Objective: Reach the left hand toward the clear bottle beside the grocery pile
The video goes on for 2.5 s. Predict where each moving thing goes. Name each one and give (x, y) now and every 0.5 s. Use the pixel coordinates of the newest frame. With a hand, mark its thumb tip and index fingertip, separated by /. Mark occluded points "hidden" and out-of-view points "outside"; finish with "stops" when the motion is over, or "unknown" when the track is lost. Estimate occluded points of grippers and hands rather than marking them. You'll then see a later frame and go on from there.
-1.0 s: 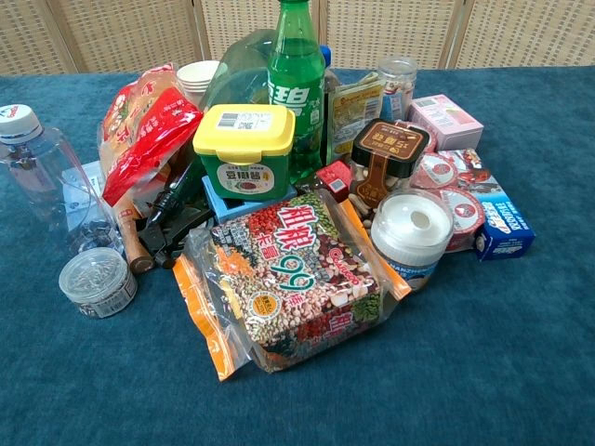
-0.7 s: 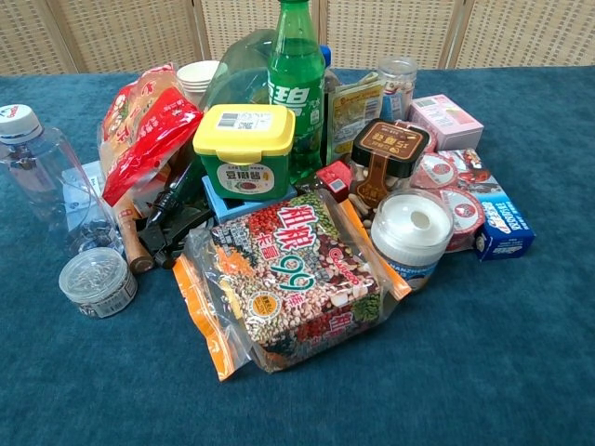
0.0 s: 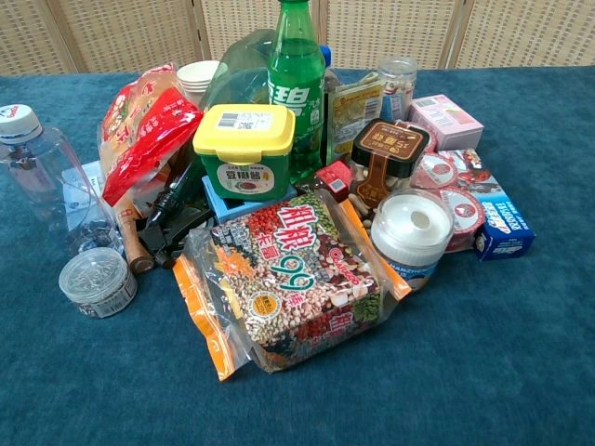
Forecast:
clear plastic bottle with white cap: (59, 188) (59, 188) (59, 188) (59, 187) (60, 182) (52, 167)
five-fingered robot hand: outside outside (2, 211)/(37, 75) (40, 218)/(66, 91) (72, 209)/(88, 94) (68, 188)/(72, 125)

